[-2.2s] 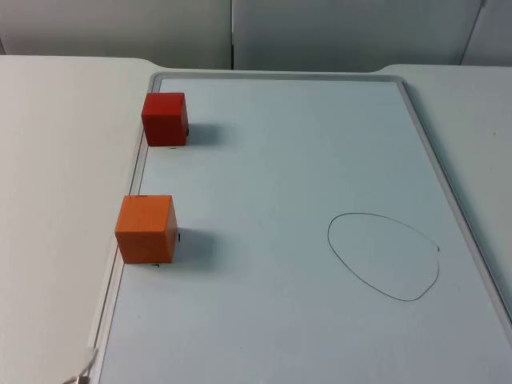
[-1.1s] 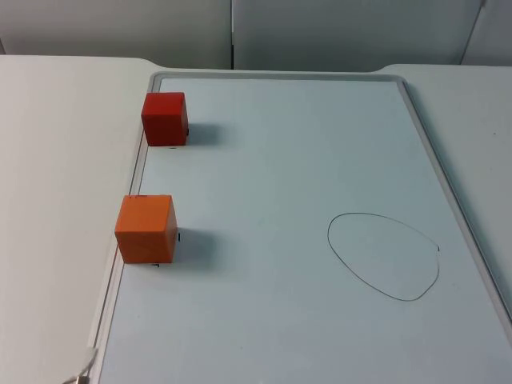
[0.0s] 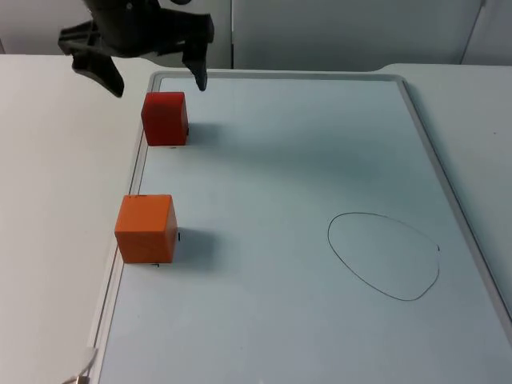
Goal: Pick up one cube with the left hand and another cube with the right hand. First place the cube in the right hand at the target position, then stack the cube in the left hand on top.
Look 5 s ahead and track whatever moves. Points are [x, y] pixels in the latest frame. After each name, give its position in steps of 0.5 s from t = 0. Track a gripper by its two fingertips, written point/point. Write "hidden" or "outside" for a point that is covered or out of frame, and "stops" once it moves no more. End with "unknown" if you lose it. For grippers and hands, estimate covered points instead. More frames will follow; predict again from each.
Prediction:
left gripper: [119, 96]/[202, 90] [129, 110]/[209, 102] [132, 117]/[210, 108] [138, 120]/[206, 113] [145, 120]/[199, 115] [149, 114]/[194, 113] outside outside outside outside outside

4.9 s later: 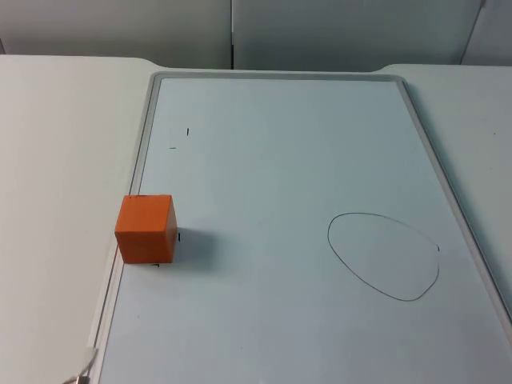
orange cube: [146, 229] [146, 229] [146, 229] [146, 229] [146, 229] hidden hidden hidden [509, 48] [489, 101] [456, 190]
right gripper: outside outside [194, 228]/[206, 168] [142, 242]/[156, 183] [143, 262]/[152, 205] outside outside outside outside outside [437, 205]/[472, 178]

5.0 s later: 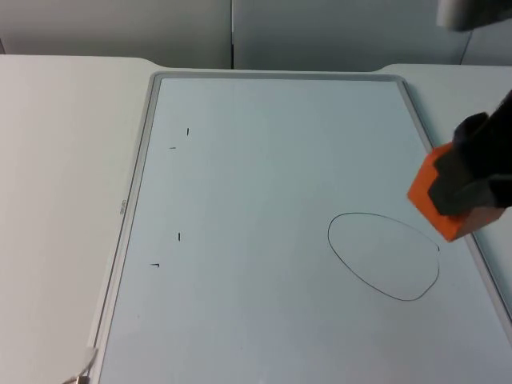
red cube: hidden hidden hidden hidden hidden hidden hidden [122, 146] [274, 159] [398, 174] [409, 195]
orange cube: [456, 190] [448, 213] [423, 234] [404, 245] stops
left gripper: outside outside outside outside outside outside outside [110, 112]/[150, 147] [260, 131]/[301, 165] [382, 152]/[425, 185] [392, 177]/[436, 211]
right gripper: [437, 205]/[472, 178] [425, 225]/[467, 203] [401, 247]/[444, 225] [384, 260]/[426, 237] [371, 245]/[435, 224] [354, 225]/[450, 205] outside outside outside outside outside

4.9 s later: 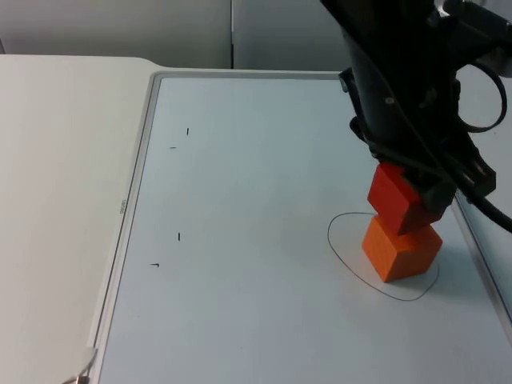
red cube: [409, 194] [411, 201] [414, 208] [416, 212] stops
left gripper: [392, 175]/[436, 210] [394, 183]/[438, 217] [397, 190]/[440, 224] [399, 194]/[441, 229] [394, 166]/[442, 209] [378, 94]/[442, 158] [362, 22]/[442, 106] [196, 100]/[233, 192] [52, 28]/[85, 120] outside outside

